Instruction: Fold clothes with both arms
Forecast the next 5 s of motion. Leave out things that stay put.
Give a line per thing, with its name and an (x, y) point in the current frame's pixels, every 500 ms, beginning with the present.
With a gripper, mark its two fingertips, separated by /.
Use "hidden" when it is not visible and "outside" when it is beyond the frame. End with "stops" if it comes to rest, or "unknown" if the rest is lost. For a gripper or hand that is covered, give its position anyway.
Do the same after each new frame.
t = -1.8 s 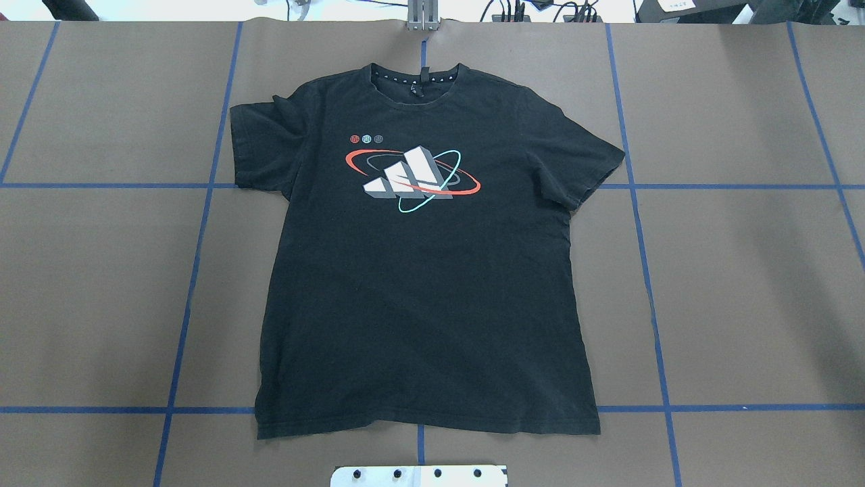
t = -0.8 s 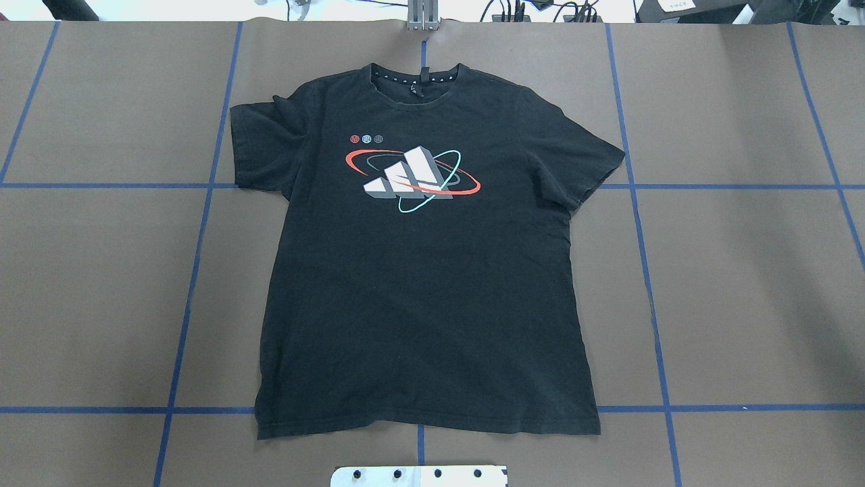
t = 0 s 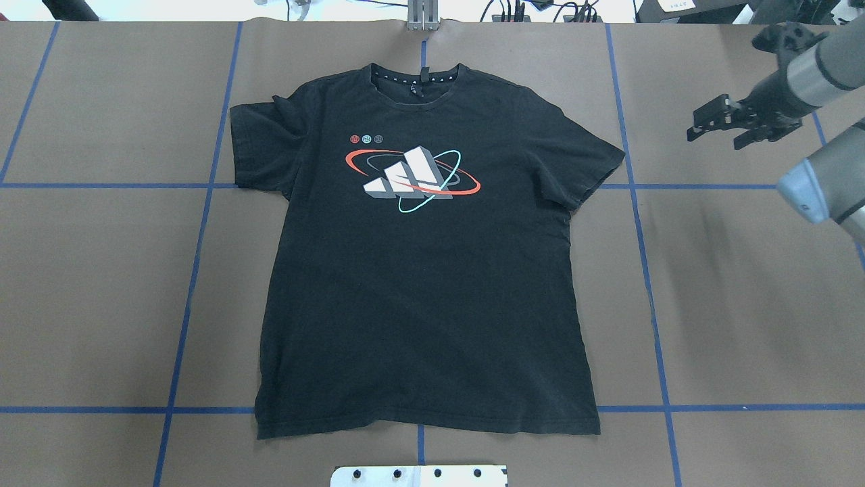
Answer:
robot's right gripper: (693, 137)/(736, 145) (635, 140)/(674, 141) (608, 151)/(640, 149) (609, 151)/(630, 149) (610, 152)/(630, 151) (613, 155)/(626, 154) (612, 150)/(612, 150) (535, 137)/(536, 137) (484, 140)/(484, 140) (466, 142)/(488, 146) (473, 151)/(517, 159)

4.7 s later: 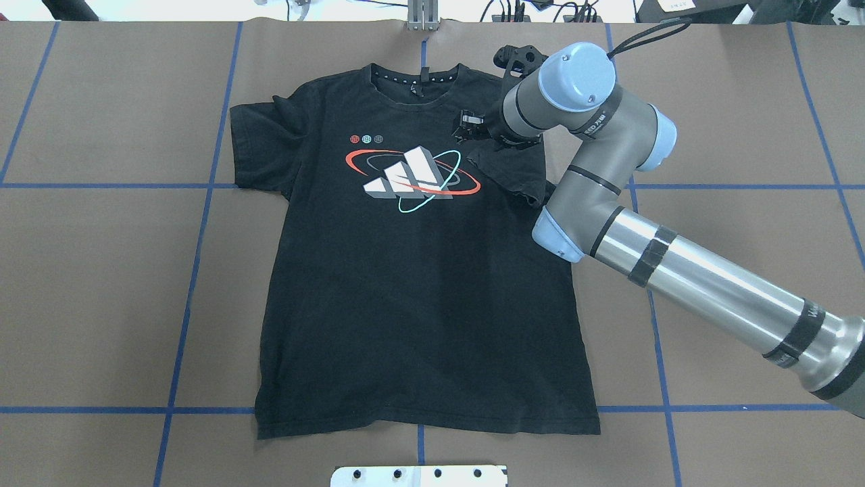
robot's left gripper: outside outside/(19, 95) (113, 87)/(149, 99) (180, 92)/(205, 99) (213, 97)/(233, 100) (222, 105)/(238, 107) (224, 107)/(240, 109) (227, 109)/(242, 111) (230, 111)/(242, 112) (236, 112)/(238, 112) (241, 103)/(241, 103)
robot's right gripper: (462, 141)/(494, 147) (485, 159)/(529, 168) (512, 178)/(557, 186) (524, 187)/(568, 195) (529, 189)/(573, 197) (534, 191)/(578, 199) stops

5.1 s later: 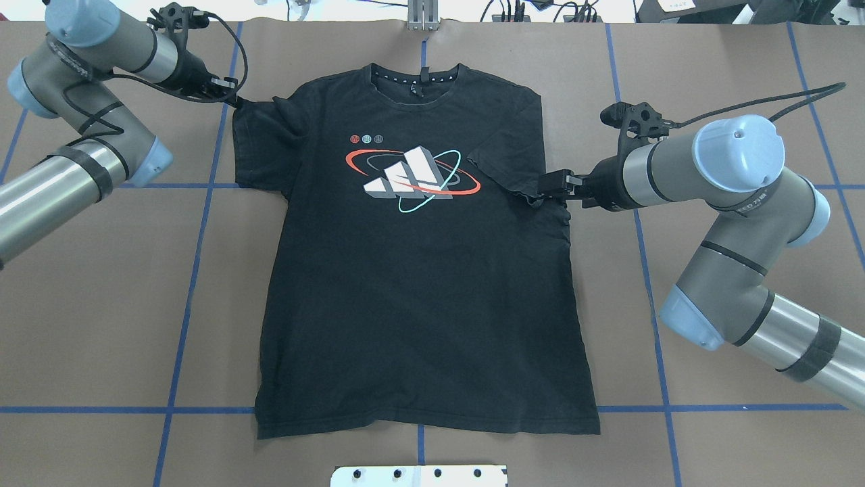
robot's left gripper: (240, 102)/(241, 102) (257, 98)/(258, 97) (308, 99)/(308, 99) (356, 118)/(357, 118) (353, 123)/(370, 117) (316, 141)/(357, 125) (292, 159)/(333, 143) (287, 163)/(328, 146) stops
robot's right gripper: (537, 194)/(581, 202) (534, 194)/(578, 201) (533, 193)/(577, 201) (533, 194)/(577, 201) (531, 192)/(576, 201) (517, 215)/(561, 237) (533, 318)/(580, 345) (579, 388)/(623, 415) (582, 414)/(623, 439) (580, 418)/(615, 440) (590, 420)/(596, 425)

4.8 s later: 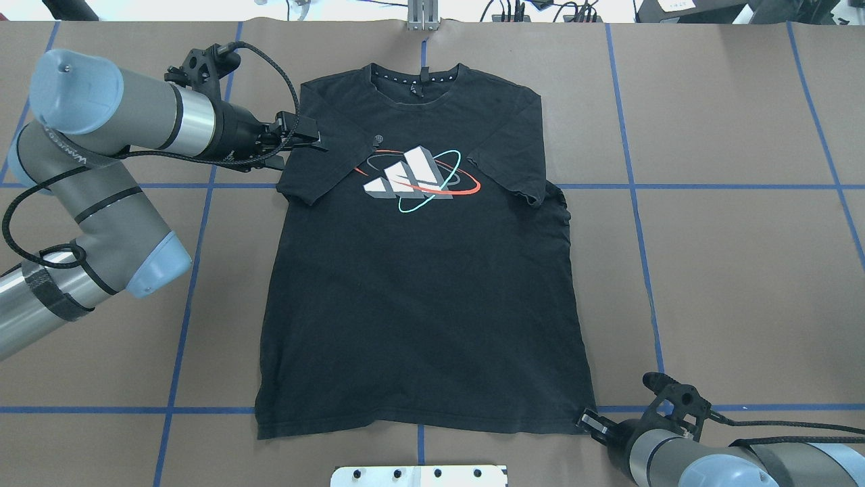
black printed T-shirt: (424, 260) (424, 260) (424, 260) (424, 260) (424, 260) (424, 260) (424, 260) (424, 260) (424, 260) (424, 260) (424, 278)
robot's left gripper: (286, 164)/(326, 147) (284, 167)/(324, 148) (275, 236)/(313, 205) (255, 360)/(294, 326) (239, 433)/(275, 401) (242, 444)/(272, 417) (249, 444)/(272, 424) (254, 444)/(276, 425) (264, 434)/(266, 433) (263, 433)/(263, 433) (253, 461)/(253, 461)
robot's right gripper: (580, 417)/(609, 434) (590, 421)/(592, 422) (591, 421)/(592, 422) (592, 422)/(593, 422) (593, 422)/(594, 422) (593, 422)/(594, 422) (593, 422)/(594, 422) (593, 422)/(594, 423) (593, 422)/(594, 423) (594, 423)/(595, 424) (611, 448)/(612, 449)

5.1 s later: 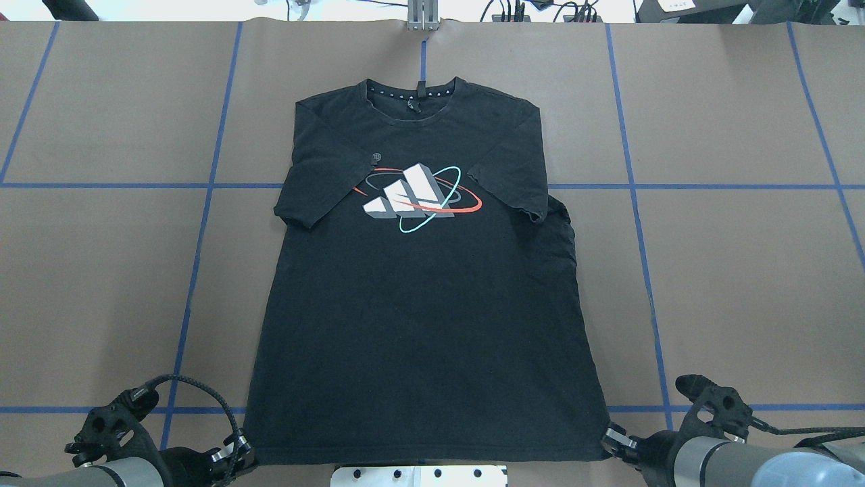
black printed T-shirt: (424, 283) (427, 295) (422, 264) (421, 226) (420, 207) (418, 198) (417, 189) stops
robot's left gripper: (252, 465)/(252, 465) (242, 439)/(243, 438) (241, 331)/(241, 330) (243, 229)/(243, 229) (250, 181)/(250, 181) (251, 145)/(251, 145) (259, 114)/(259, 114) (269, 103)/(270, 103) (272, 105)/(272, 105) (270, 108)/(276, 100) (260, 96)/(278, 72)
robot's right gripper: (614, 452)/(616, 453) (629, 434)/(630, 435) (597, 334)/(598, 335) (594, 236)/(595, 237) (591, 170)/(592, 170) (582, 140)/(582, 140) (577, 133)/(578, 133) (575, 126)/(576, 126) (571, 122)/(572, 122) (553, 105)/(565, 116) (532, 110)/(561, 137)

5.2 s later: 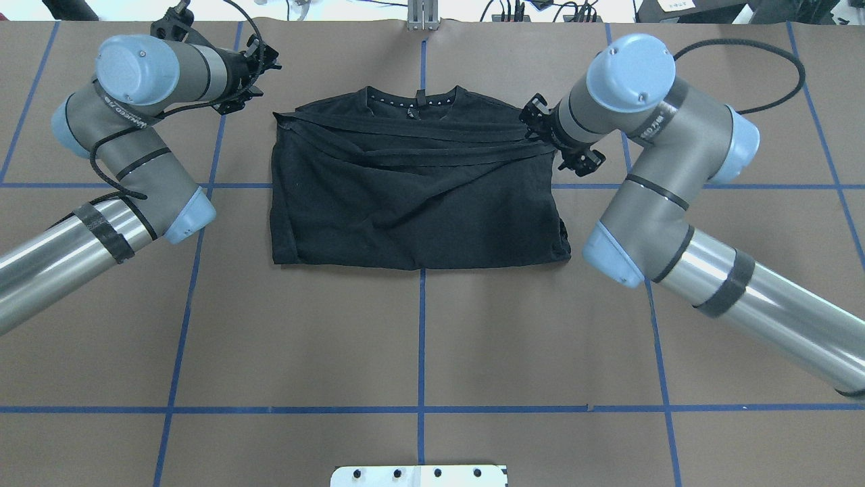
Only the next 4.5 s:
robot's left gripper: (260, 92)/(277, 67) (252, 94)/(269, 69) (249, 97)/(266, 71) (249, 97)/(266, 72) (244, 100)/(261, 76) (240, 104)/(257, 79) stops
robot's right gripper: (531, 137)/(561, 166) (538, 191)/(567, 224) (542, 232)/(570, 265) (548, 252)/(573, 281) (546, 255)/(569, 280) (551, 260)/(563, 272) (569, 270)/(569, 270) (584, 281)/(584, 281) (560, 258)/(574, 274) (546, 243)/(577, 278)

